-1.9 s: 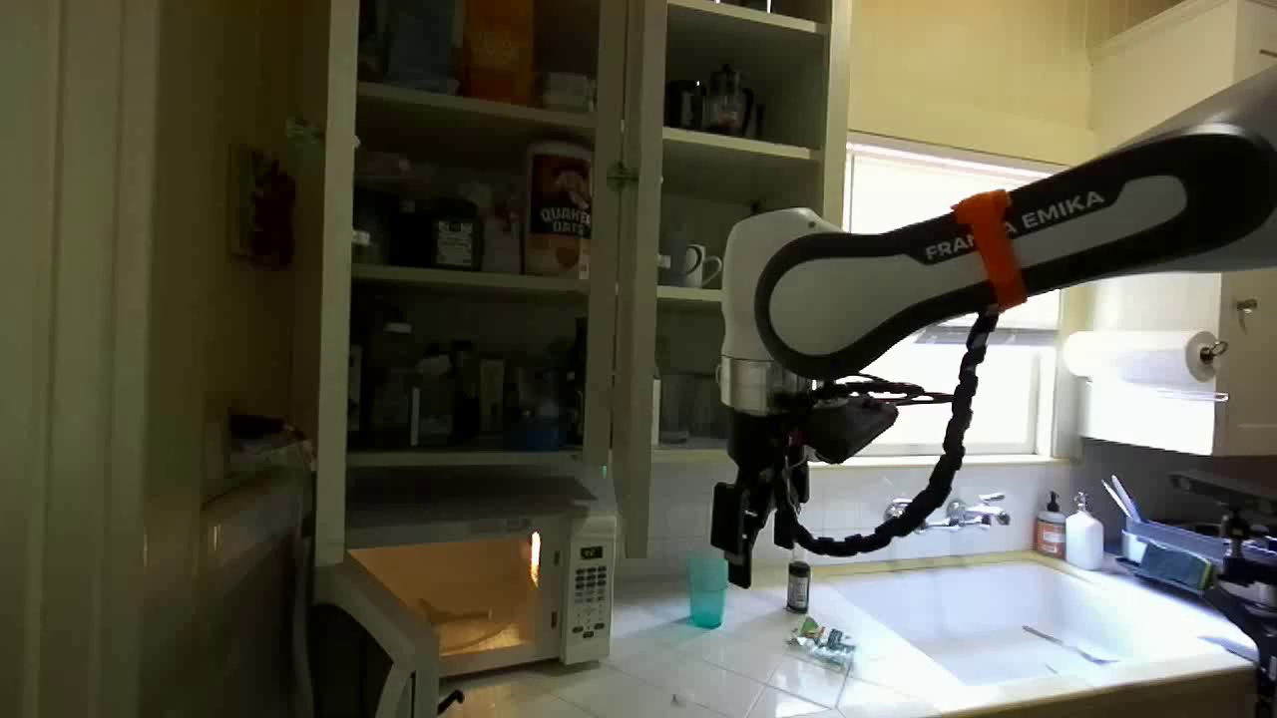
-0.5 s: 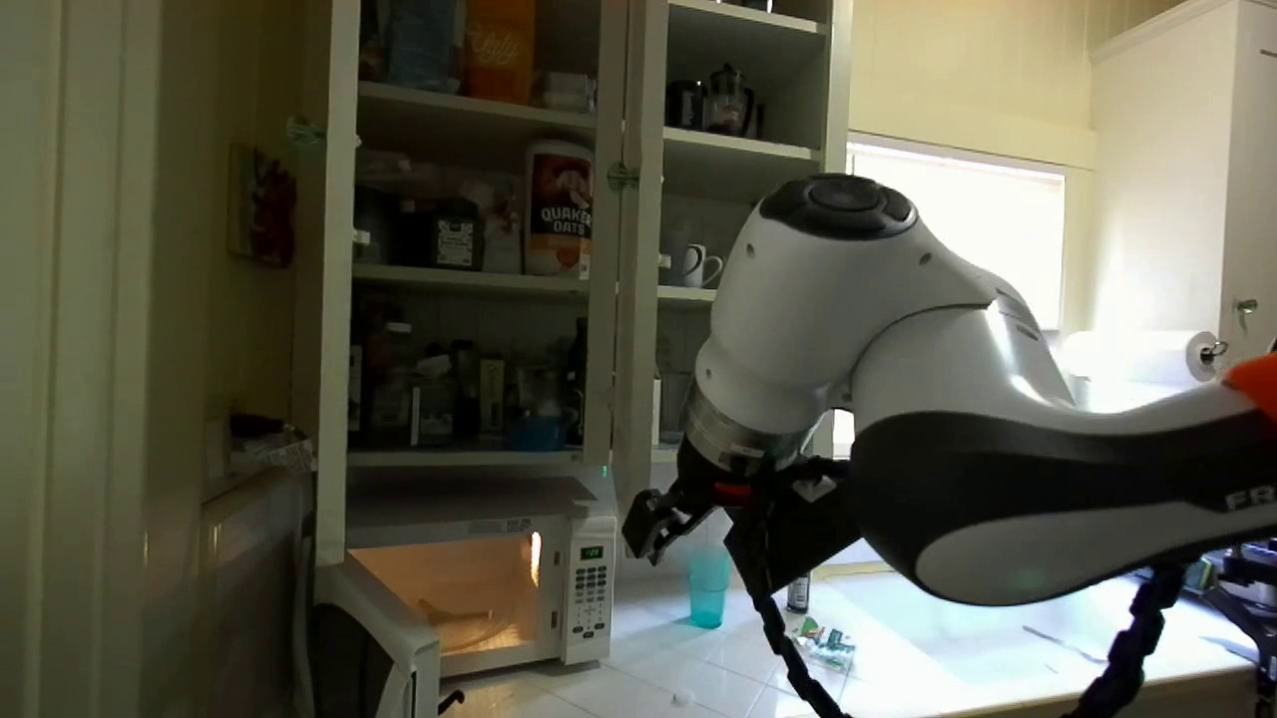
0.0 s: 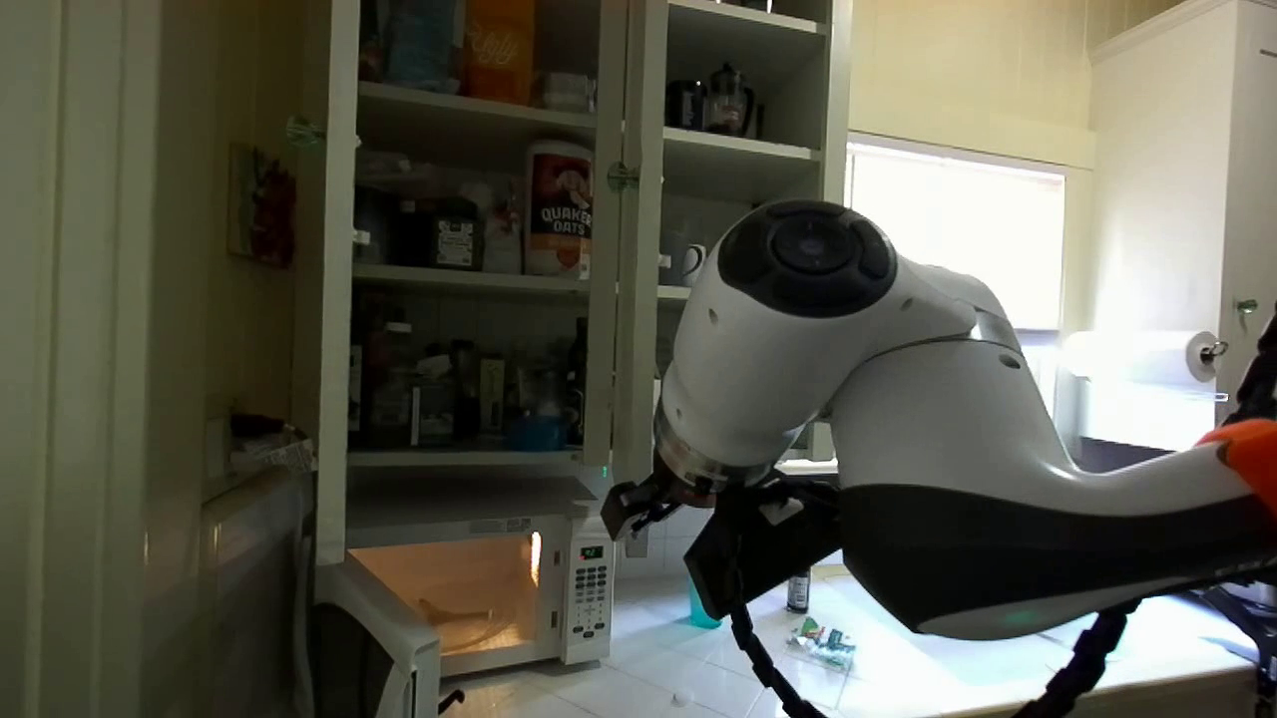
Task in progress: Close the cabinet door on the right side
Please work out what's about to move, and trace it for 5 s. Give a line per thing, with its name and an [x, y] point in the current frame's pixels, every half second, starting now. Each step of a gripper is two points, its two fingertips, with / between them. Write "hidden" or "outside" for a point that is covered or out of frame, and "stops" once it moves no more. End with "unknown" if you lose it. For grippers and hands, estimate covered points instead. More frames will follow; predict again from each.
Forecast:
cream cabinet door with glass knob: [638, 263] [642, 263] [658, 261] [690, 259] [696, 257] [696, 257] [699, 257] [718, 252] [736, 247] stops
gripper: [712, 489]/[635, 527] [714, 460]/[637, 492] [752, 467]/[671, 492] [795, 467]/[710, 484] [782, 478]/[692, 499] [741, 454]/[664, 485] [706, 450]/[640, 487] [788, 452]/[717, 477] [897, 459]/[822, 472] [906, 432]/[832, 436] [907, 392]/[843, 382]

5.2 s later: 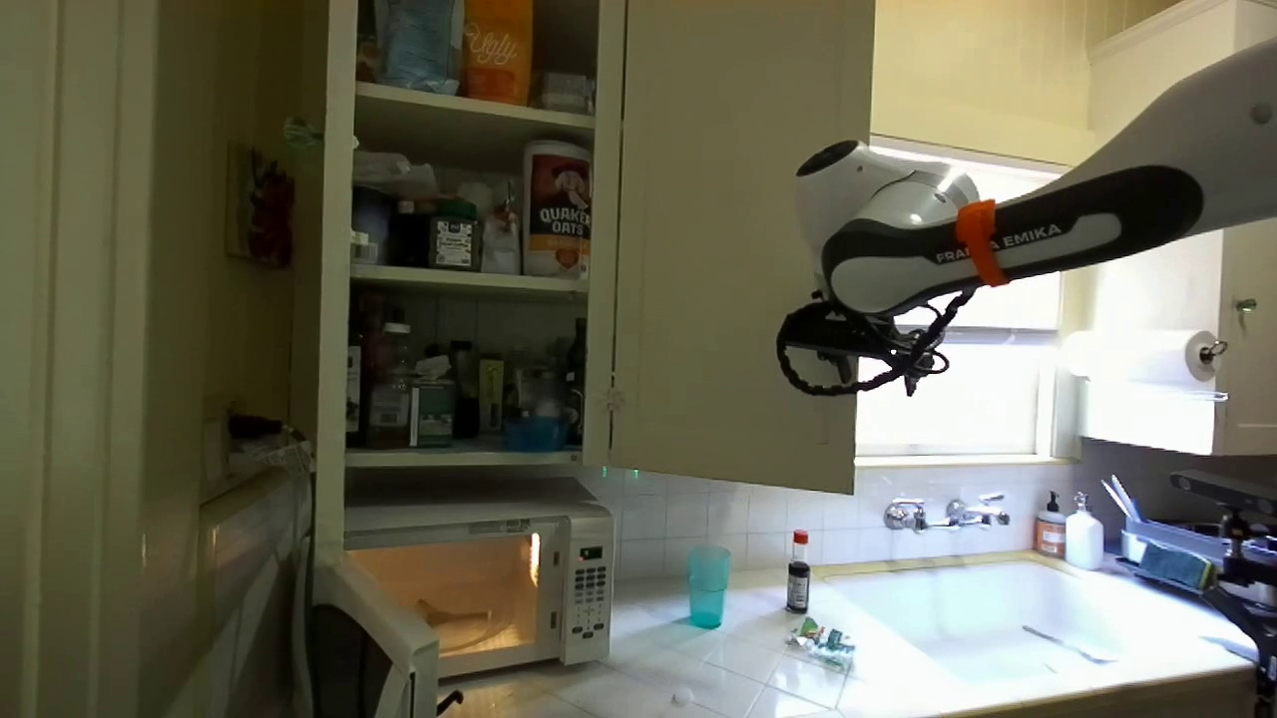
gripper: [911, 390]/[851, 379] [908, 380]/[850, 369] [900, 340]/[845, 332] [887, 337]/[834, 332] [885, 338]/[834, 336] [851, 319]/[800, 318] [842, 323]/[794, 320] [822, 321]/[776, 317] [833, 324]/[792, 319] [833, 349]/[793, 345] [834, 351]/[793, 348]

